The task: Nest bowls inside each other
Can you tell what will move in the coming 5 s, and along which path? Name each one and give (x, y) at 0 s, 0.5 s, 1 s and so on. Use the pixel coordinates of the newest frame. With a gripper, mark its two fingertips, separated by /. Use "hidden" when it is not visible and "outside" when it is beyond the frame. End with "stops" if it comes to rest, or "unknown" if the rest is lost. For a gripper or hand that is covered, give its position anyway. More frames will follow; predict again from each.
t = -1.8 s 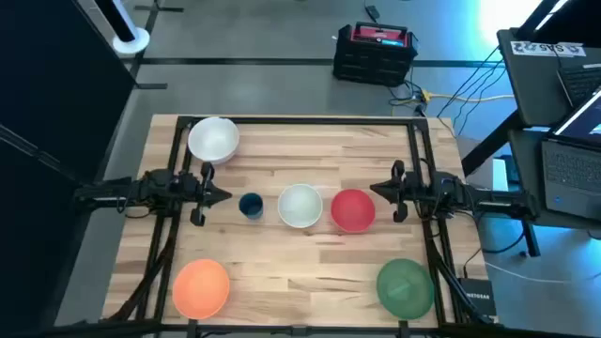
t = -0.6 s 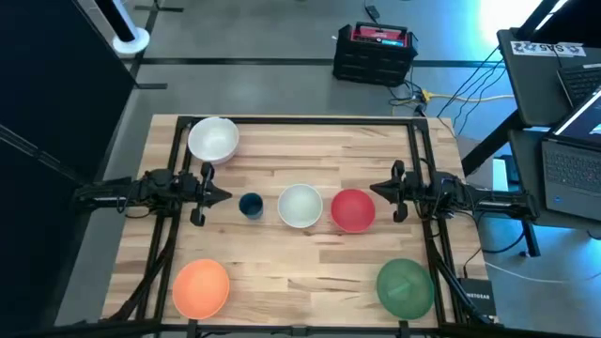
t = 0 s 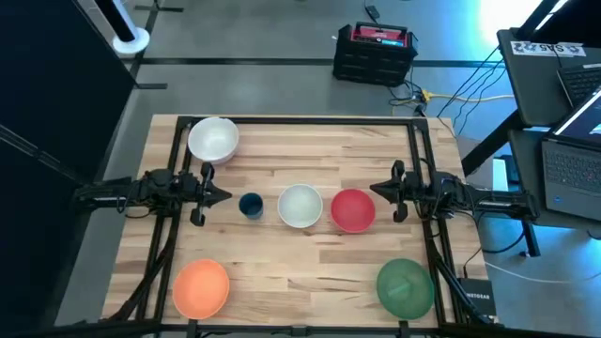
robot's left gripper: (232, 197)/(232, 197) (229, 189)/(229, 189) (208, 149)/(209, 151) (214, 140)/(220, 146) (229, 151)/(233, 157) (227, 152)/(232, 158) (226, 156)/(230, 161) (228, 160)/(228, 160) (230, 163)/(230, 163) stops
robot's right gripper: (370, 188)/(370, 187) (370, 188)/(370, 188) (370, 188)/(370, 187) (370, 187)/(370, 187) (370, 187)/(370, 187) (370, 187)/(370, 187) (370, 187)/(370, 187) (370, 188)/(370, 188) (370, 188)/(370, 188) (349, 190)/(350, 186) (311, 187)/(315, 176)

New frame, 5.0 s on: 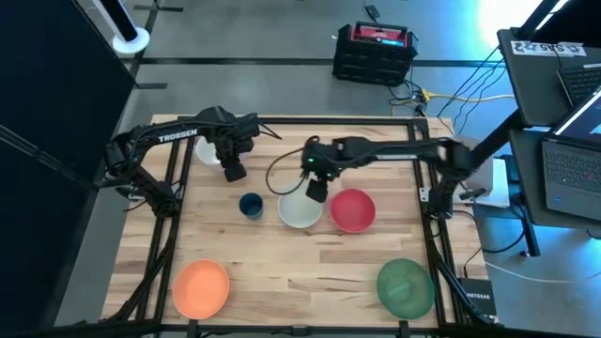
large white bowl: (222, 146) (224, 145) (224, 145) (225, 145) (229, 145) (242, 152) (270, 161) (279, 172) (287, 183) (292, 190) (292, 190)
pale grey-green bowl: (300, 206) (300, 206) (307, 192) (329, 171) (352, 168) (362, 174) stops
robot's left gripper: (230, 165)/(230, 165) (230, 164)/(230, 165) (231, 164)/(231, 164) (231, 165)/(231, 165) (236, 165)/(236, 165) (248, 169)/(248, 169) (274, 176)/(274, 176) (286, 199)/(286, 200) (286, 215)/(285, 216) (294, 208)/(292, 215) (286, 193)/(285, 202)
robot's right gripper: (311, 187)/(315, 176) (307, 189)/(310, 182) (313, 181)/(313, 181) (338, 159)/(338, 159) (368, 162)/(368, 162) (371, 167)/(375, 164) (367, 160)/(375, 153) (366, 157)/(374, 150) (367, 156)/(374, 148) (365, 156)/(371, 148) (365, 172)/(367, 162)

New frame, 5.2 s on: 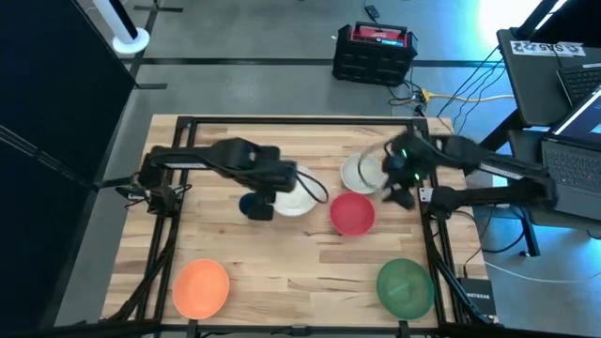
green bowl: (405, 288) (405, 288) (405, 288) (404, 290) (389, 289) (359, 266) (320, 214) (293, 186) stops
robot's left gripper: (275, 183)/(274, 193) (251, 161)/(251, 171) (241, 155)/(241, 165) (241, 155)/(241, 165) (241, 154)/(241, 165) (240, 154)/(239, 164) (230, 148)/(230, 159) (223, 144)/(223, 155) stops
robot's right gripper: (382, 202)/(382, 190) (398, 254)/(399, 241) (402, 271)/(403, 257) (403, 268)/(404, 263) (402, 267)/(402, 267) (360, 236)/(360, 236) (326, 185)/(326, 185) (305, 167)/(305, 167) (304, 170)/(304, 170) (299, 170)/(302, 163) (292, 155)/(298, 143)

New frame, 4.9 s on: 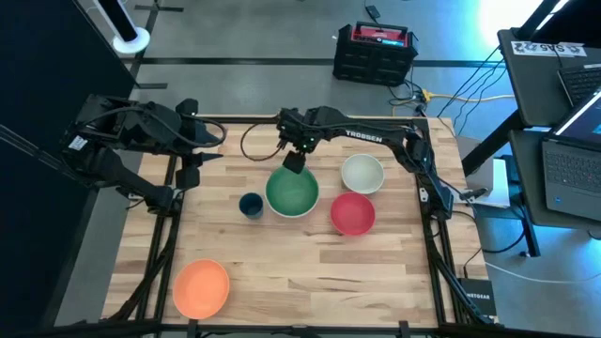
orange bowl: (201, 289) (201, 289) (201, 289) (201, 289) (202, 285) (230, 250) (273, 198) (285, 187) (290, 182) (291, 182) (289, 189)
robot's left gripper: (222, 143)/(222, 154) (231, 219)/(228, 228) (209, 256)/(205, 264) (208, 257)/(205, 265) (204, 265)/(204, 266) (242, 226)/(241, 226) (282, 165)/(282, 165) (286, 162)/(286, 162) (298, 159)/(298, 159) (291, 157)/(291, 157) (293, 168)/(293, 168)
robot's right gripper: (294, 158)/(300, 147) (291, 152)/(295, 138) (312, 145)/(315, 128) (316, 143)/(318, 126) (322, 144)/(325, 127) (356, 159)/(360, 144) (356, 198)/(361, 185) (352, 219)/(357, 207) stops

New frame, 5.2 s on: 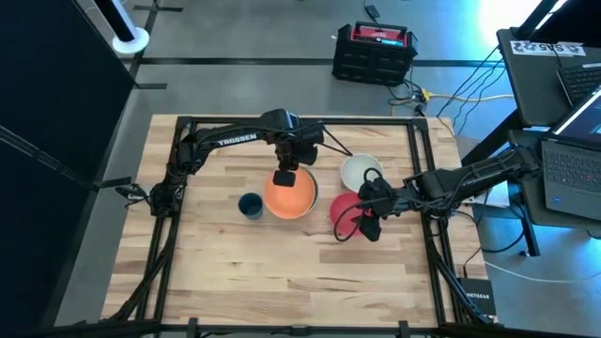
pale grey-green bowl: (362, 174) (362, 174) (362, 174) (362, 174) (362, 174) (357, 167) (354, 163) hidden hidden hidden hidden
robot's left gripper: (293, 169)/(293, 169) (295, 165)/(293, 171) (292, 141)/(291, 150) (282, 152)/(283, 163) (278, 168)/(279, 179) (275, 173)/(276, 184) (275, 173)/(275, 184) (260, 163)/(262, 175) (241, 153)/(244, 164) stops
robot's right gripper: (351, 221)/(355, 208) (351, 222)/(355, 209) (349, 207)/(354, 195) (344, 175)/(352, 166) (344, 179)/(352, 169) (339, 185)/(344, 179) (338, 174)/(338, 174) (299, 185)/(299, 185) (297, 187)/(297, 187) (289, 207)/(289, 207) (288, 212)/(288, 208)

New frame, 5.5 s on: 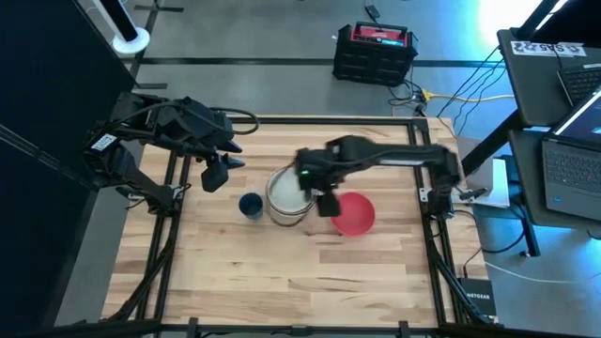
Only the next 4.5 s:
red bowl: (352, 213) (352, 213) (352, 214) (360, 211) (326, 200) (293, 188) stops
robot's right gripper: (318, 202)/(316, 188) (359, 206)/(358, 193) (356, 202)/(357, 191) (359, 193)/(359, 193) (303, 168)/(303, 168) (296, 169)/(296, 169) (291, 174)/(292, 170) (297, 173)/(298, 159) (292, 208)/(288, 193) (299, 222)/(296, 207)

